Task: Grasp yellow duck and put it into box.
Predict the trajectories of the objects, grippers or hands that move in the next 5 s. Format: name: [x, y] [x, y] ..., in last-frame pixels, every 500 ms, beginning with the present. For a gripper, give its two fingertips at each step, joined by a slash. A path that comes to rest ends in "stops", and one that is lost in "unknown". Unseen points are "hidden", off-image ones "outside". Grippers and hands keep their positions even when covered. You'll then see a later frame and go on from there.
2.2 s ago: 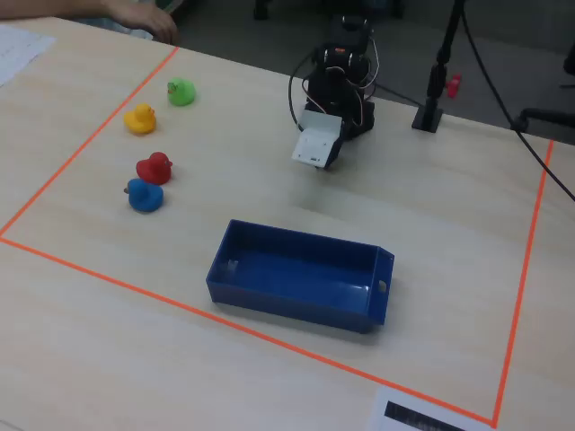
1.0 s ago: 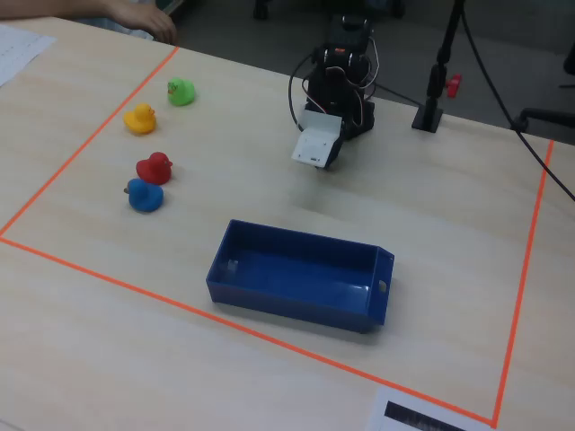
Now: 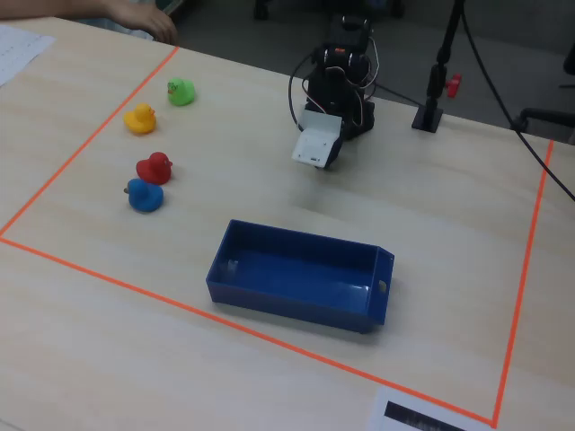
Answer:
gripper: [320, 170]/[320, 170] [320, 170]/[320, 170] [313, 174]/[313, 174] [247, 161]/[247, 161] [184, 120]/[184, 120] [175, 102]/[175, 102] [173, 101]/[169, 110] [164, 102]/[159, 113] [158, 104]/[154, 116] [146, 99]/[141, 110] [141, 100]/[136, 112]

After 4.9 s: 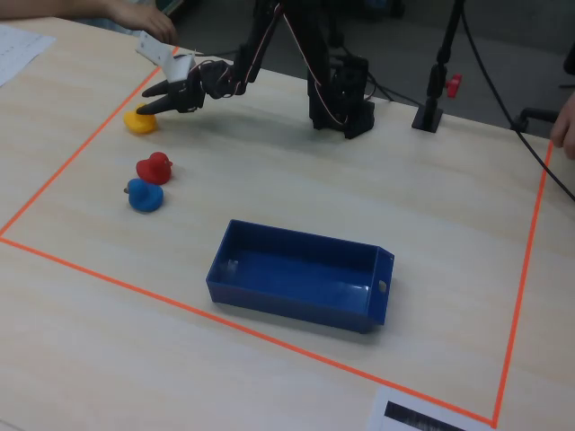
yellow rubber duck: [140, 119] [140, 119] [138, 120] [136, 122] [203, 143] [287, 170] [301, 198] [298, 227] [294, 256] [294, 263] [295, 263]
gripper: [140, 97]/[135, 110] [138, 102]/[133, 115] [137, 103]/[136, 106] [128, 107]/[128, 109] [158, 124]/[159, 125] [274, 161]/[278, 161] [280, 213]/[283, 212] [271, 243]/[274, 244] [268, 245]/[277, 248] [243, 215]/[250, 215] [270, 167]/[270, 167]

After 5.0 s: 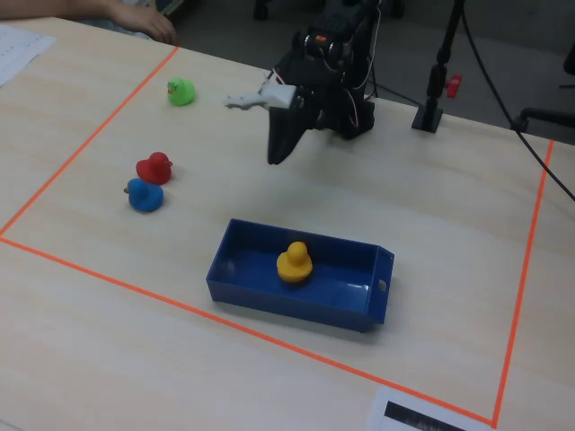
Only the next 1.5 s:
gripper: [270, 167]/[270, 167] [316, 169]/[316, 169] stops

